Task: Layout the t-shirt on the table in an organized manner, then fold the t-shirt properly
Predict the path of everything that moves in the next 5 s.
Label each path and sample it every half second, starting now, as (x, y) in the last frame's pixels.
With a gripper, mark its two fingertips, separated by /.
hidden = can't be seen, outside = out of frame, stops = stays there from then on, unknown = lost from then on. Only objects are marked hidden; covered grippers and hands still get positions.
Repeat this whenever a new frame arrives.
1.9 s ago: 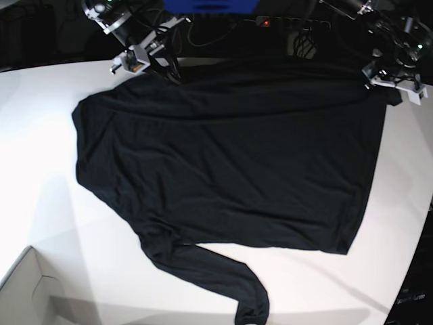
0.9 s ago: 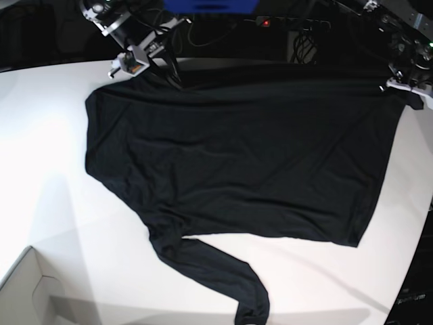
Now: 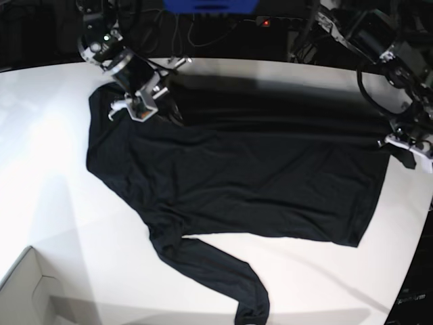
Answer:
robot's left gripper: (395, 142)/(393, 143) (381, 165)/(379, 166) (388, 168)/(378, 172) (400, 161)/(385, 168) (391, 147)/(377, 155) (393, 150)/(380, 158) (386, 153)/(385, 154) stops
robot's right gripper: (179, 122)/(178, 123) (176, 144)/(175, 145) (179, 144)/(172, 148) (165, 124)/(143, 137) (162, 97)/(141, 109) (158, 93)/(141, 103) (158, 86)/(142, 96) (155, 95)/(152, 97) (142, 111)/(139, 113) (161, 89)/(141, 104) (162, 83)/(149, 92)

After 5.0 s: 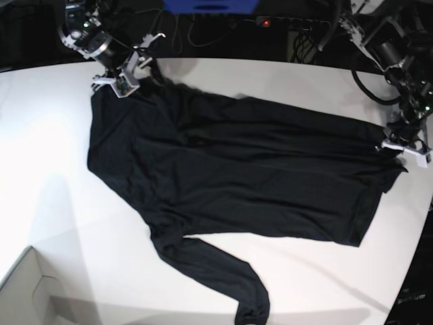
black long-sleeved shirt: (234, 179) (234, 179) (237, 180) (243, 182) (247, 183) (252, 182) (251, 182) (249, 176) (252, 158) (253, 149) (252, 146)
robot's left gripper: (389, 151)/(388, 152) (389, 151)/(388, 152) (389, 151)/(388, 152) (393, 150)/(392, 151) (400, 160)/(399, 161) (404, 168)/(403, 169) (403, 161)/(402, 162) (403, 151)/(401, 152) (404, 124)/(403, 124) (411, 111)/(410, 111) (411, 105)/(405, 106)
robot's right gripper: (162, 83)/(149, 92) (155, 91)/(154, 91) (144, 111)/(143, 111) (132, 139)/(131, 139) (139, 134)/(138, 135) (144, 119)/(125, 132) (142, 93)/(124, 104) (118, 97)/(115, 99) (111, 85)/(108, 88) (109, 82)/(106, 84) (102, 81)/(88, 90)

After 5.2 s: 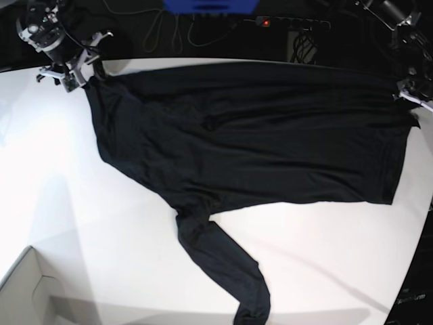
black long-sleeved shirt: (252, 146) (251, 146) (251, 146) (251, 146) (251, 146) (251, 146) (251, 146) (251, 146) (252, 145) (252, 142) (248, 134)
robot's left gripper: (416, 104)/(401, 108) outside/(426, 140) (399, 192)/(381, 195) (401, 194)/(386, 202) (403, 189)/(389, 198) (391, 190)/(379, 196) (384, 192)/(384, 192) (384, 189)/(383, 190) (392, 188)/(391, 188) (411, 196)/(411, 196) (410, 162)/(409, 163)
robot's right gripper: (101, 77)/(86, 86) (91, 117)/(75, 124) (114, 134)/(98, 141) (113, 135)/(97, 142) (112, 134)/(96, 141) (109, 137)/(93, 144) (155, 191)/(136, 200) (175, 193)/(159, 200) (155, 190)/(154, 191) (147, 194)/(146, 195) (146, 150)/(145, 150)

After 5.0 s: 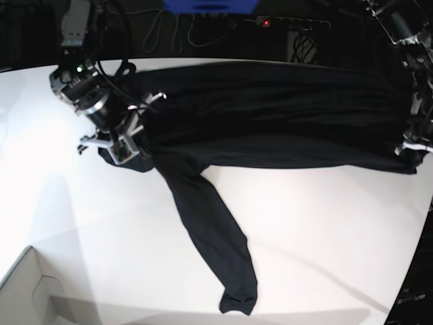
black long-sleeved shirt: (248, 134) (246, 128) (242, 124) (240, 123) stops
robot's left gripper: (411, 166)/(410, 166) (429, 147)/(428, 148) (425, 126)/(425, 127) (409, 107)/(409, 108) (413, 106)/(407, 114) (411, 107)/(405, 115) (410, 110)/(404, 118) (410, 109)/(404, 117) (410, 109)/(404, 117) (407, 112)/(400, 120) (406, 113)/(399, 120)
robot's right gripper: (146, 154)/(145, 155) (146, 123)/(145, 123) (152, 95)/(151, 96) (154, 86)/(153, 87) (158, 79)/(142, 89) (174, 143)/(156, 154) (229, 191)/(214, 199) (228, 199)/(214, 206) (223, 198)/(210, 204) (212, 199)/(197, 203) (219, 189)/(217, 190)

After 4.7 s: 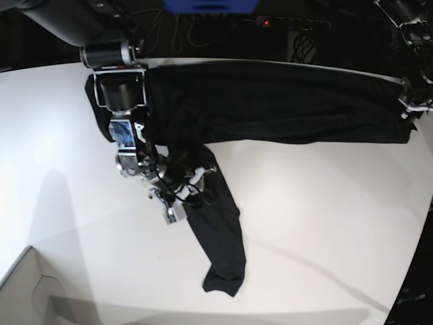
black long-sleeved shirt: (237, 123) (240, 121) (243, 113) (246, 109) (246, 108) (246, 108) (246, 108) (246, 108) (246, 108) (249, 108) (255, 107)
robot's left gripper: (406, 113)/(399, 120) (405, 113)/(399, 120) (405, 113)/(399, 120) (405, 113)/(399, 120) (415, 109)/(403, 121) (402, 155)/(386, 164) (269, 180)/(244, 172) (261, 187)/(237, 179) (260, 186)/(237, 180) (263, 195)/(263, 194) (391, 171)/(391, 171)
robot's right gripper: (212, 197)/(198, 202) (222, 188)/(221, 189) (254, 185)/(253, 186) (312, 110)/(311, 111) (306, 109)/(294, 127) (194, 148)/(176, 159) (144, 148)/(126, 155) (143, 149)/(125, 156) (144, 148)/(125, 155) (145, 147)/(127, 154) (152, 144)/(134, 151)

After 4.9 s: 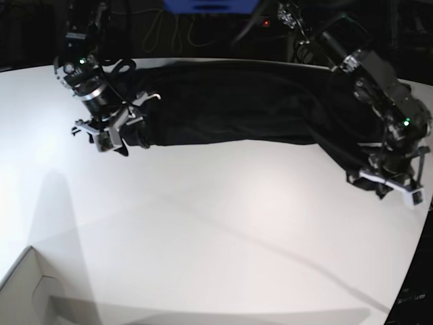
black long-sleeved shirt: (256, 107) (250, 106) (246, 105) (246, 105) (246, 105) (246, 105) (246, 105) (247, 105) (247, 105) (246, 107) (251, 110)
robot's left gripper: (376, 189)/(375, 189) (422, 142)/(421, 142) (423, 125)/(423, 125) (419, 105)/(407, 118) (422, 96)/(410, 109) (422, 107)/(408, 121) (428, 111)/(407, 128) (413, 109)/(392, 124) (403, 116)/(387, 126) (393, 123)/(390, 126) (398, 137)/(394, 138)
robot's right gripper: (146, 145)/(127, 151) (162, 143)/(144, 151) (162, 141)/(144, 149) (162, 135)/(144, 143) (162, 135)/(144, 142) (163, 135)/(145, 143) (163, 135)/(145, 143) (162, 135)/(144, 143) (162, 135)/(144, 143) (162, 135)/(144, 143) (168, 130)/(149, 138)

